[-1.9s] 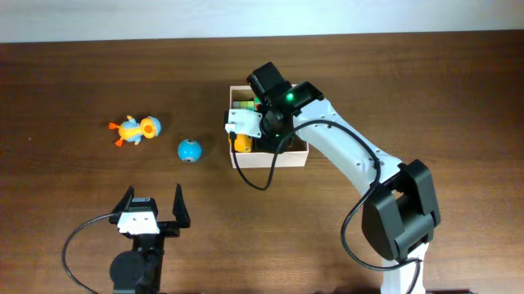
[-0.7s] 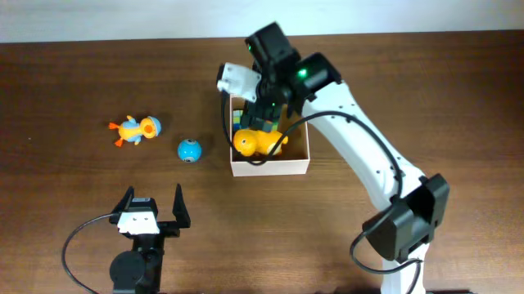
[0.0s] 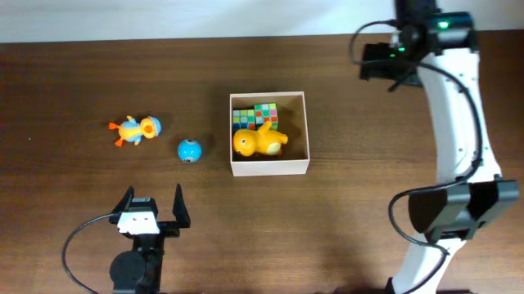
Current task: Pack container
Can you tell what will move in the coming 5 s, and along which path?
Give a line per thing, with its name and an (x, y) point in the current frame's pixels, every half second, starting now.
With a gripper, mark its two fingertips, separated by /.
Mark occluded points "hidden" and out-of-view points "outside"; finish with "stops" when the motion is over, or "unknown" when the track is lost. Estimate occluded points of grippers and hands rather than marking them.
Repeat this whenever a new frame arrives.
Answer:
robot's left gripper: (134, 187)/(178, 185) (134, 187)/(178, 185) (134, 187)/(178, 185) (134, 187)/(178, 185) (134, 187)/(178, 185) (128, 187)/(173, 185) (139, 182)/(184, 186) (154, 161)/(195, 165) (182, 151)/(216, 153) (141, 149)/(179, 137) (118, 137)/(149, 115)

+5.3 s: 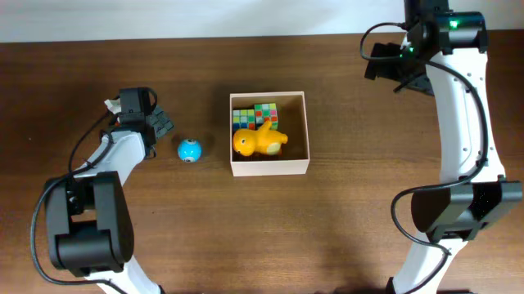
orange and blue duck toy: hidden hidden hidden (141, 96) (199, 110) (269, 135) (289, 144) (289, 140) (289, 139) (290, 144) (290, 144)
robot's left gripper: (129, 142)/(159, 122) (139, 138)/(165, 122) (156, 129)/(160, 126) (146, 107)/(152, 105) (205, 114)/(210, 116) (283, 153)/(286, 158) (297, 151)/(299, 154) (294, 147)/(296, 150) (284, 136)/(305, 166) (284, 105)/(310, 135) (272, 114)/(299, 140)

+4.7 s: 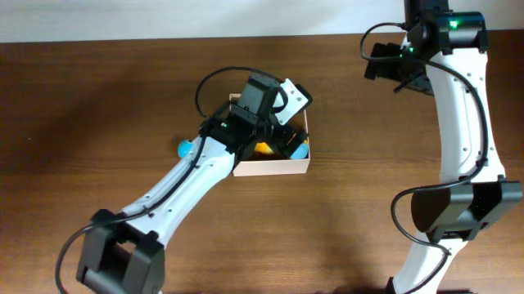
small blue ball: (189, 150) (189, 150) (189, 150) (189, 150) (189, 150) (189, 150) (189, 150) (196, 147) (203, 144) (235, 123) (275, 111)
robot's left gripper: (277, 104)/(305, 133) (269, 117)/(296, 143) (269, 123)/(295, 147) (262, 121)/(291, 146) (192, 116)/(234, 124) (176, 148)/(215, 145) (171, 154)/(207, 149) (180, 154)/(195, 151) (198, 143)/(214, 143) (231, 81)/(248, 92) (276, 98)/(290, 109)

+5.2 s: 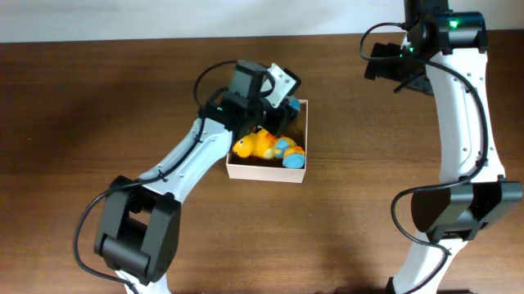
small blue ball: (288, 107) (290, 119) (290, 129) stops
robot's left gripper: (284, 101)/(297, 112) (287, 97)/(308, 116) (278, 98)/(306, 119) (168, 79)/(209, 86) (162, 80)/(203, 86) (161, 80)/(203, 86) (142, 142)/(189, 149) (160, 235)/(199, 242) (161, 230)/(200, 238) (161, 230)/(200, 238) (152, 186)/(196, 193)

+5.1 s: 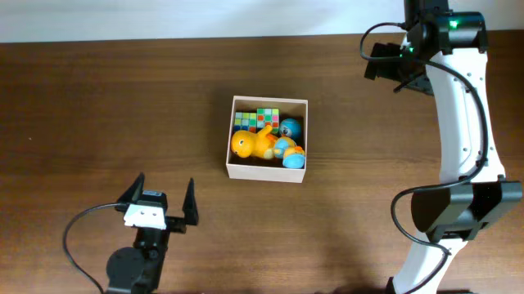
robot's left gripper: (145, 174)/(191, 179) (143, 182)/(187, 183) (146, 193)/(188, 194) (137, 192)/(180, 190) (126, 190)/(171, 186) stops
robot's right gripper: (372, 75)/(415, 86) (372, 75)/(415, 86) (372, 75)/(415, 86) (372, 75)/(415, 86) (372, 75)/(415, 86) (372, 75)/(415, 86) (373, 72)/(416, 83) (387, 117)/(437, 129) (393, 184)/(440, 199) (398, 184)/(446, 198) (382, 147)/(425, 159)

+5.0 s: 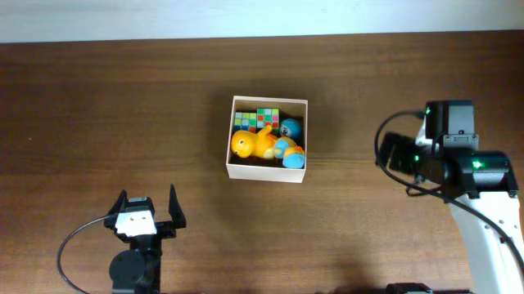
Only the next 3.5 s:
robot's right gripper: (382, 147)/(425, 159) (380, 121)/(430, 118) (374, 169)/(421, 164) (361, 182)/(406, 172) (356, 186)/(399, 176) stops

